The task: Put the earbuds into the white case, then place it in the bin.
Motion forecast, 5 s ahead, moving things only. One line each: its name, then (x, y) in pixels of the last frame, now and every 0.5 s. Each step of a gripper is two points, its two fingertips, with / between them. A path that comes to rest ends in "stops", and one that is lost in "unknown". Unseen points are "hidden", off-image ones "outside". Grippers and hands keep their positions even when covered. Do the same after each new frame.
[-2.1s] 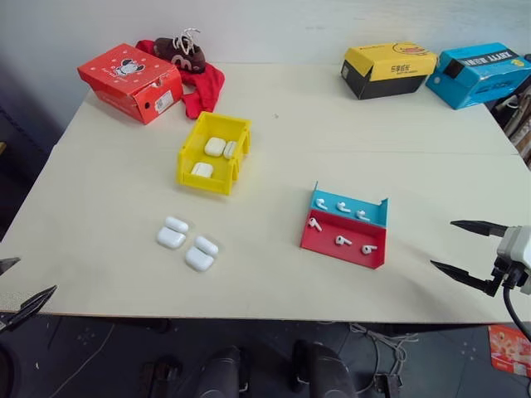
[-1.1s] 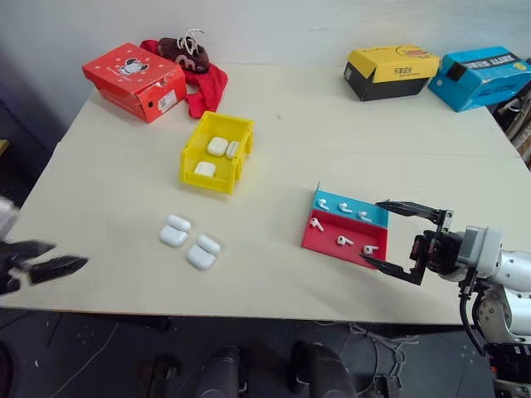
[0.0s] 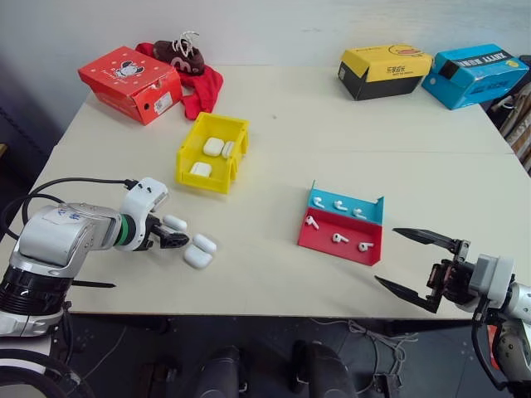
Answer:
white earbud case: (172, 231) (169, 232) (159, 186) (248, 219) (273, 228) (267, 230) (262, 234) (260, 236) (257, 239) (258, 218) (264, 204)
white earbud: (339, 238) (337, 238) (337, 238) (341, 239) (340, 240) (340, 239) (338, 238) (338, 237) (337, 237) (337, 190) (331, 160)
left gripper: (164, 231)/(188, 240) (158, 232)/(181, 242) (149, 185)/(173, 199) (241, 206)/(264, 247) (267, 213)/(287, 258) (262, 217)/(281, 259) (258, 221)/(277, 261) (255, 223)/(275, 263) (253, 226)/(272, 265) (253, 207)/(275, 244) (258, 194)/(281, 230)
right gripper: (392, 229)/(374, 276) (392, 226)/(372, 274) (394, 229)/(373, 274) (465, 279)/(435, 312) (379, 219)/(367, 262) (354, 229)/(346, 254) (343, 233)/(340, 243) (342, 234)/(339, 243) (340, 235)/(339, 242) (337, 185)/(333, 196) (328, 153)/(323, 167)

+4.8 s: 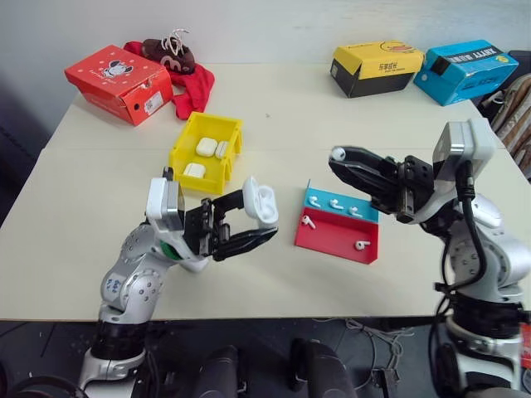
white earbud case: (261, 203) (269, 205) (277, 206) (284, 207) (258, 213) (238, 218) (239, 218) (241, 221) (242, 219) stops
white earbud: (338, 155) (322, 168) (306, 181) (292, 193) (264, 201) (241, 208) (243, 208) (246, 211) (246, 209) stops
left gripper: (255, 193)/(278, 229) (263, 195)/(285, 231) (272, 196)/(292, 234) (279, 197)/(298, 236) (254, 204)/(273, 240) (234, 209)/(253, 243) (235, 209)/(255, 242) (237, 211)/(257, 244) (238, 210)/(259, 242) stops
right gripper: (334, 148)/(329, 162) (319, 160)/(314, 174) (304, 172)/(299, 187) (295, 177)/(290, 200) (417, 207)/(396, 230) (502, 223)/(471, 249) (380, 162)/(362, 183) (358, 193)/(349, 206) (359, 204)/(352, 214) stops

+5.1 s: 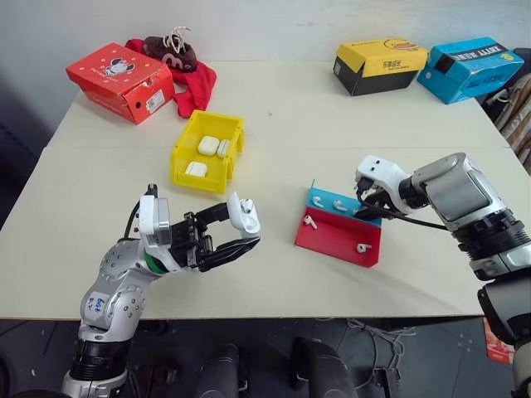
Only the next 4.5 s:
white earbud case: (244, 216) (245, 216) (257, 202) (268, 189) (274, 185) (276, 188) (271, 205) (258, 196) (235, 165) (212, 134)
white earbud: (247, 206) (248, 205) (260, 192) (272, 179) (277, 175) (280, 178) (275, 197) (261, 189) (235, 160) (209, 130)
white earbud: (357, 213) (356, 212) (332, 194) (308, 176) (290, 174) (287, 185) (280, 211) (266, 201) (242, 167) (217, 134)
left gripper: (240, 207)/(261, 239) (241, 206)/(262, 239) (252, 195)/(274, 226) (263, 184)/(285, 214) (268, 181)/(290, 210) (271, 183)/(293, 211) (268, 197)/(282, 227) (254, 187)/(269, 215) (227, 159)/(248, 181) (201, 132)/(227, 146)
right gripper: (358, 206)/(353, 216) (356, 208)/(352, 216) (330, 188)/(327, 198) (303, 167)/(302, 180) (287, 165)/(285, 178) (285, 175)/(282, 190) (312, 189)/(311, 213) (327, 190)/(322, 212) (363, 183)/(349, 206) (398, 176)/(377, 200)

